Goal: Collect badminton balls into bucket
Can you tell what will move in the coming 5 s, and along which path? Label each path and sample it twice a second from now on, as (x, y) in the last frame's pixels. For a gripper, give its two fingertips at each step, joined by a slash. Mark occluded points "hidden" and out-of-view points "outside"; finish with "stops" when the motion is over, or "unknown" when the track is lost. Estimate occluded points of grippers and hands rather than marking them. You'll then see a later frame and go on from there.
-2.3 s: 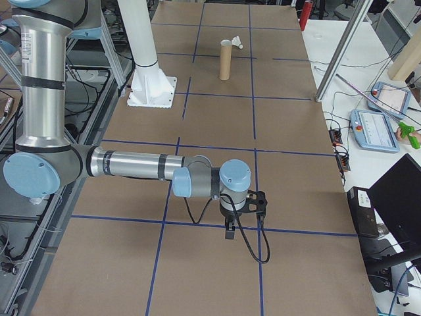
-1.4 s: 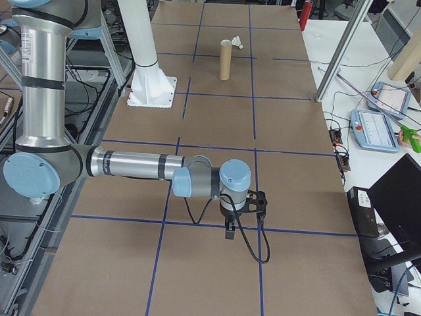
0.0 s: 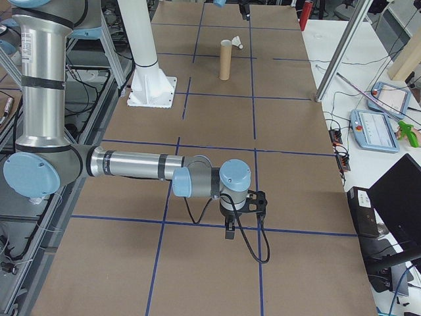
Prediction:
white shuttlecock: (237, 42) (237, 42) (237, 42) (237, 42) (237, 42) (237, 42) (240, 38) (245, 30) (248, 22) (246, 10) (244, 2)
right gripper (far arm): (244, 19)/(249, 20) (241, 26)/(246, 27) (238, 33)/(244, 34) (236, 38)/(242, 39) (236, 38)/(242, 39) (237, 38)/(241, 39) (240, 34)/(243, 35) (245, 27)/(248, 28) (248, 22)/(251, 23) outside outside

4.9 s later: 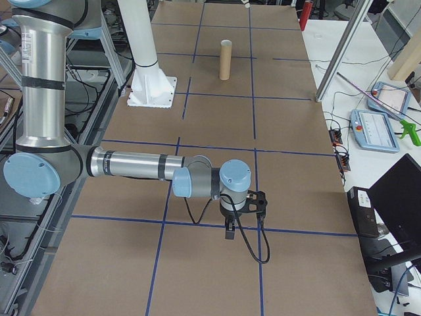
white shuttlecock: (245, 1) (238, 3) (233, 10) (228, 18) (228, 24) (230, 30) (229, 33) (228, 35) (227, 37) (226, 44) (226, 44)
right gripper (far arm): outside outside outside (224, 22)/(226, 19) (226, 26)/(228, 23) (227, 31)/(230, 29) (227, 33)/(230, 31) (226, 35)/(230, 32) (225, 36)/(229, 33) (220, 39)/(232, 28) (230, 42)/(240, 31)

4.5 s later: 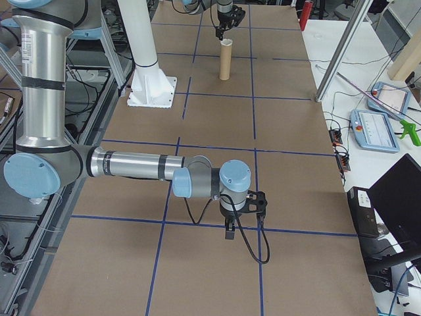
right gripper (far arm): (220, 39)/(232, 28) (230, 42)/(240, 31) (236, 43)/(245, 33) outside outside outside outside outside outside outside outside

